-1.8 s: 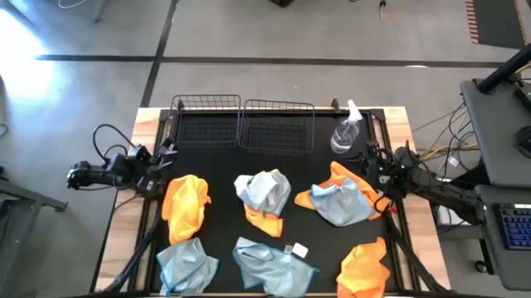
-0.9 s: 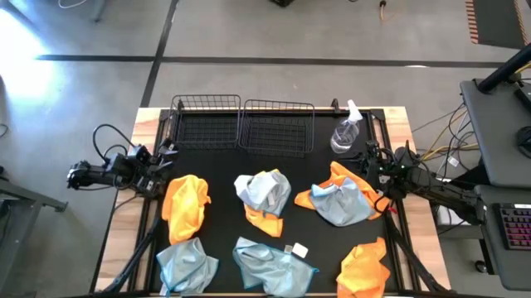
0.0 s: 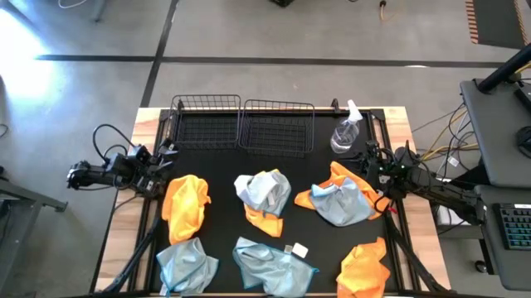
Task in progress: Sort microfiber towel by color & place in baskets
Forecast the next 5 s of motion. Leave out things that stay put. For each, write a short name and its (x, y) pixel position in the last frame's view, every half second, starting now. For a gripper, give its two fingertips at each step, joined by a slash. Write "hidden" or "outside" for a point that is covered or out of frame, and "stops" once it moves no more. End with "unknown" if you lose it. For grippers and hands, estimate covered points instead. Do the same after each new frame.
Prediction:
robot's left gripper: (177, 154)/(173, 163) (177, 154)/(173, 163) (177, 154)/(173, 163) (177, 154)/(173, 163) (177, 154)/(173, 163) (177, 154)/(173, 163) (177, 151)/(174, 161) (177, 146)/(174, 154) (166, 139)/(162, 147) (178, 117)/(180, 126) (181, 111)/(186, 118)
robot's right gripper: (335, 163)/(334, 162) (335, 163)/(334, 162) (335, 163)/(334, 162) (335, 153)/(336, 152) (337, 149)/(337, 148) (336, 150)/(336, 151) (336, 150)/(336, 151) (337, 148)/(337, 148) (337, 148)/(337, 149) (340, 144)/(339, 145) (345, 137)/(345, 136)

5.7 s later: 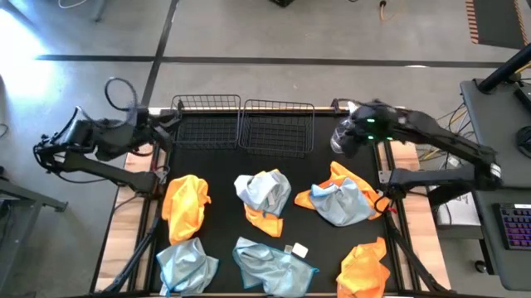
robot's left gripper: (177, 116)/(183, 121) (179, 130)/(186, 134) (184, 142)/(191, 146) (185, 163)/(192, 167) (187, 175)/(194, 180) (188, 186)/(195, 191) (188, 196)/(195, 201) (192, 204)/(199, 209) (192, 206)/(198, 211) stops

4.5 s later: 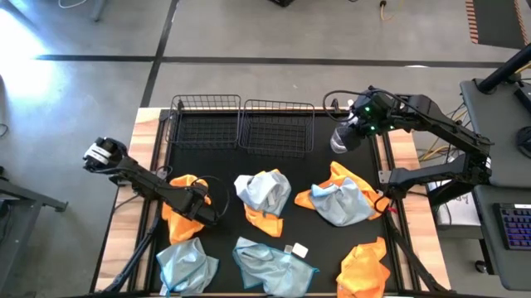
orange microfiber towel: (185, 207) (185, 207) (188, 207) (202, 205) (213, 185) (227, 160) (222, 123) (212, 92) (197, 80) (182, 77) (182, 82)
robot's left gripper: (193, 206)/(200, 210) (196, 207)/(198, 208) (199, 209)/(199, 209) (207, 203)/(207, 203) (209, 183)/(209, 183) (220, 160)/(220, 160) (211, 120)/(211, 121) (200, 91)/(200, 91) (185, 73)/(185, 73) (169, 65)/(170, 65) (177, 60)/(177, 60)

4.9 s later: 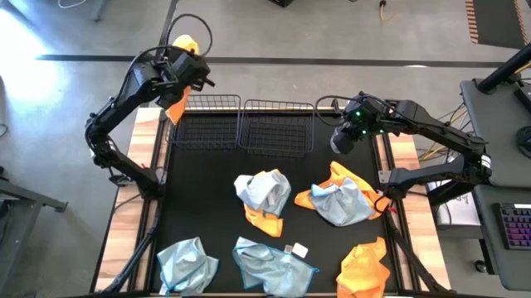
orange microfiber towel: (181, 79) (184, 94) (188, 109) (192, 124) (201, 129) (205, 132) stops
robot's left gripper: (172, 62)/(173, 62) (182, 67)/(183, 67) (185, 87)/(186, 87) (193, 104)/(195, 105) (190, 102)/(196, 106) (207, 123)/(212, 128) (219, 147)/(223, 153) (238, 166)/(242, 173) (252, 187)/(254, 195) (257, 192)/(261, 198) (264, 193)/(268, 199)

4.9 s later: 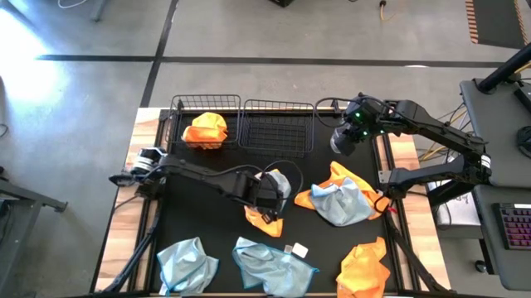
pale grey-blue microfiber towel: (263, 191) (264, 191) (265, 191) (266, 191) (270, 189) (290, 181) (290, 161) (284, 140) (277, 133) (271, 136) (271, 136)
robot's left gripper: (264, 195)/(268, 200) (262, 188)/(267, 193) (261, 190)/(265, 195) (261, 192)/(264, 196) (265, 194)/(266, 194) (282, 172)/(282, 172) (280, 141)/(280, 141) (273, 116)/(273, 117) (264, 101)/(265, 102) (265, 110)/(269, 116) (265, 146)/(269, 154)

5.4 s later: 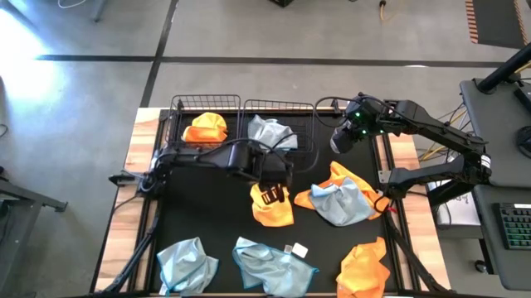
orange microfiber towel: (271, 199) (271, 199) (271, 199) (271, 199) (272, 199) (272, 199) (271, 199) (271, 195) (272, 175) (268, 159) (260, 148)
robot's left gripper: (267, 170)/(271, 177) (268, 194)/(273, 202) (264, 205)/(268, 212) (267, 200)/(271, 207) (268, 204)/(271, 211) (270, 209)/(271, 211) (268, 211)/(268, 211) (270, 194)/(270, 194) (265, 170)/(265, 170) (254, 153)/(254, 153) (244, 139)/(244, 139)

